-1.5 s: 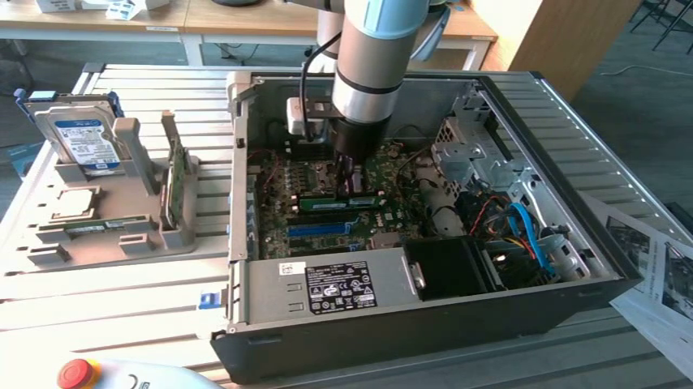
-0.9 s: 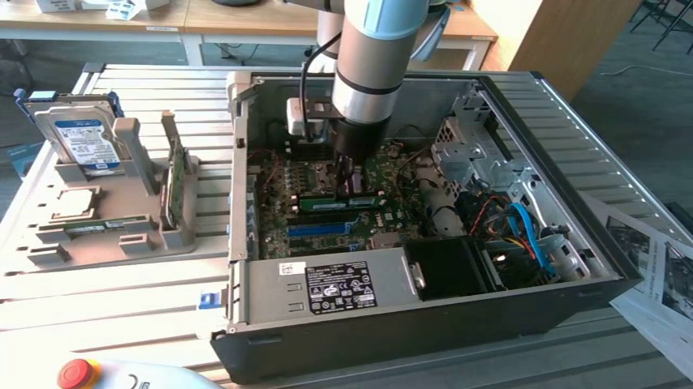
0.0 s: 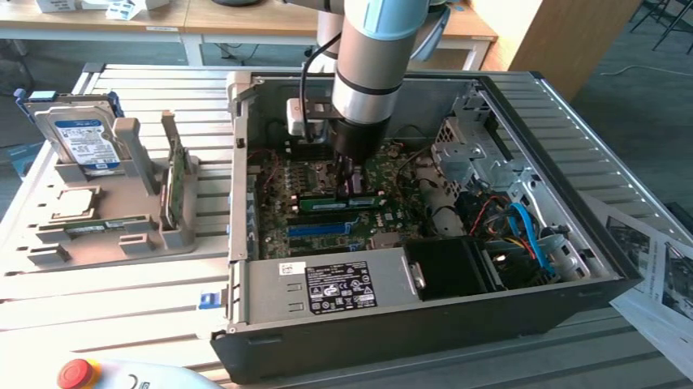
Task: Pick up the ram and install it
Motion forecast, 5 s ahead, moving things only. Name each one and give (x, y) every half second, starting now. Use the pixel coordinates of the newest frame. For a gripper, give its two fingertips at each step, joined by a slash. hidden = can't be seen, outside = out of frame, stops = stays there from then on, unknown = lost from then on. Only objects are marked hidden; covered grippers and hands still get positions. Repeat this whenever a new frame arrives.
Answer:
gripper: (339, 199)/(339, 199) (339, 199)/(339, 199) (339, 200)/(339, 200) (339, 200)/(339, 200) (339, 200)/(339, 200) (339, 200)/(339, 200) (339, 198)/(339, 198) (339, 195)/(339, 195) (340, 191)/(340, 191) (341, 186)/(341, 186) (342, 180)/(342, 180)

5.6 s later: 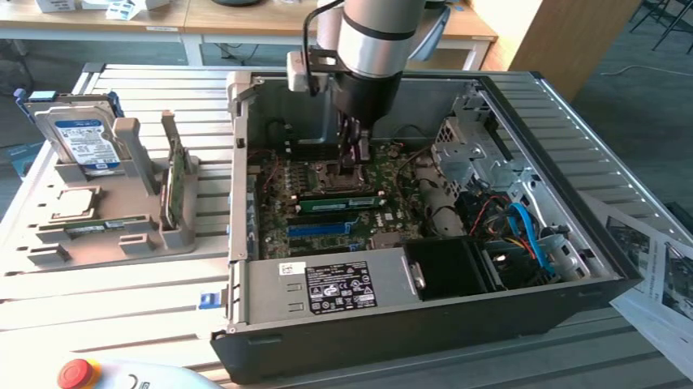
gripper: (343, 173)/(343, 173) (344, 167)/(344, 167) (345, 160)/(345, 160) (346, 153)/(346, 153) (348, 146)/(348, 146) (349, 138)/(349, 138) (350, 133)/(350, 133) (350, 129)/(350, 129) stops

